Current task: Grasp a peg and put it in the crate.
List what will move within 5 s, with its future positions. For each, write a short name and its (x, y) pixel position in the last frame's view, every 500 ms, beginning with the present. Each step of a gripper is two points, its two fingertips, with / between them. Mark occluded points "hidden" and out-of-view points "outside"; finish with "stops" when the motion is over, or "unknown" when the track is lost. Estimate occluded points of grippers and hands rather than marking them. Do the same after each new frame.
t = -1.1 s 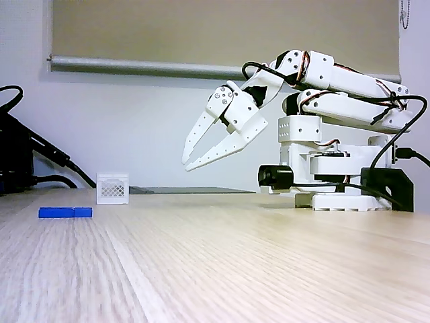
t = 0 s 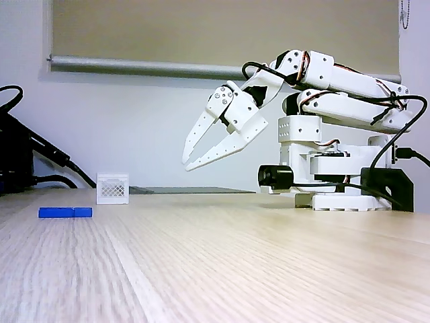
blue clothes peg: (65, 213) (65, 213) (65, 213) (65, 213) (65, 213) (65, 213) (61, 212) (53, 187) (66, 154) (100, 158) (113, 170)
gripper: (184, 166)/(184, 166) (202, 189)/(202, 189) (153, 168)/(153, 168) (118, 198)/(118, 198) (70, 193)/(73, 193) (70, 210)/(72, 211) (73, 213)/(74, 213) (51, 209)/(51, 208) (89, 150)/(87, 150) (115, 152)/(113, 151) (115, 169)/(111, 168)

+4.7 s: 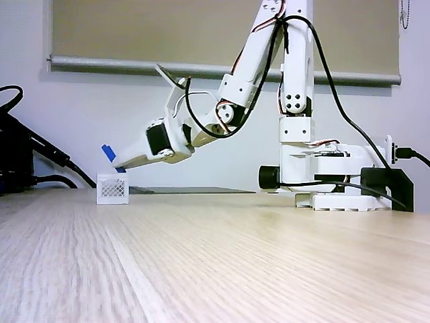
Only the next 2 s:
blue clothes peg: (114, 160) (112, 176) (111, 186) stops
gripper: (118, 166)/(116, 166) (114, 170)/(105, 168) (106, 167)/(106, 167) (125, 143)/(125, 143) (167, 144)/(167, 144)

